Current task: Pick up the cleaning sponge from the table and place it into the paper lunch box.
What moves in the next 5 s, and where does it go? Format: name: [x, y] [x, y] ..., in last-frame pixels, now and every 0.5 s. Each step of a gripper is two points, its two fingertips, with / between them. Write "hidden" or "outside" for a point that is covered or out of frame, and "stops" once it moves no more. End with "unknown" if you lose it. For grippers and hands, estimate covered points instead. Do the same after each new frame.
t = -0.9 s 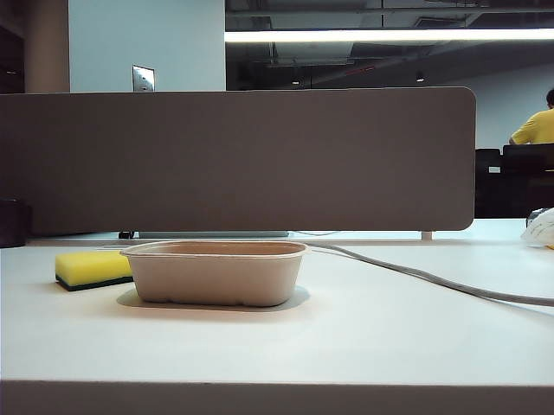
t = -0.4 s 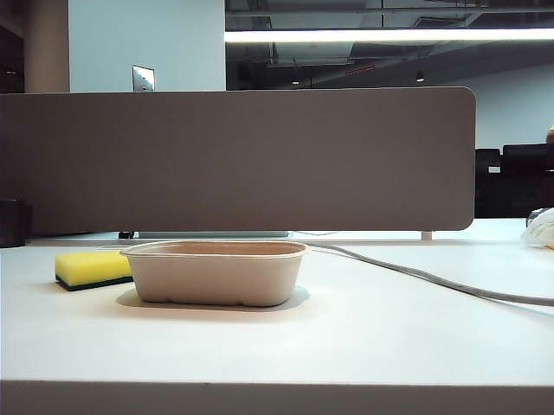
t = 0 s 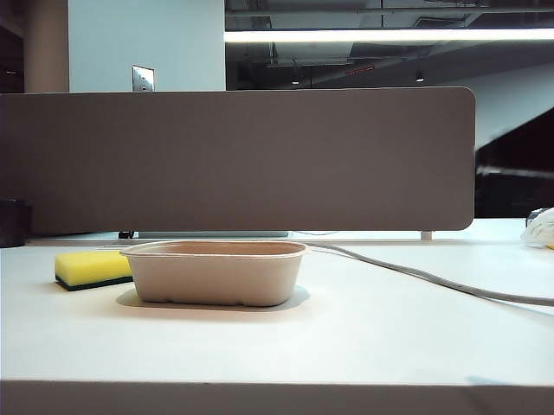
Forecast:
yellow and green cleaning sponge: [101, 269] [101, 269] [102, 269] [105, 268] [109, 265] [110, 247] [169, 191] [205, 201] [214, 241] [216, 248] [216, 248]
robot's left gripper: outside outside [56, 190]/[105, 179] [81, 266]/[133, 256] [88, 278]/[124, 277] [102, 272]/[106, 272] [169, 173]/[171, 172] [204, 210]/[207, 210] [184, 211]/[214, 214] [198, 146]/[218, 140] outside
robot's right gripper: [484, 149]/[484, 149] [473, 176]/[473, 176] [474, 176]/[474, 176] [487, 178]/[487, 178] [487, 178]/[487, 178] [487, 178]/[487, 178] [487, 178]/[487, 178] [487, 178]/[487, 178] [487, 178]/[487, 178] [487, 178]/[487, 178] [495, 178]/[495, 178]

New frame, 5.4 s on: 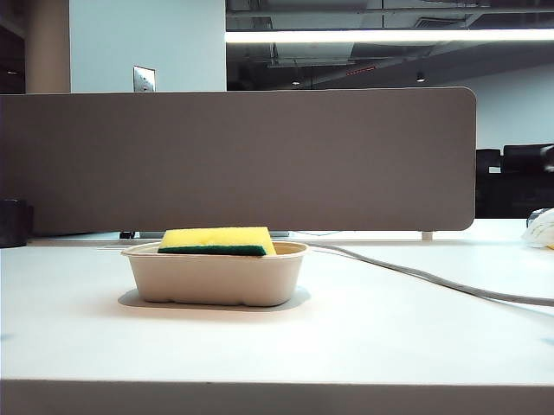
robot's right gripper: [545, 158]/[545, 158] outside outside stops

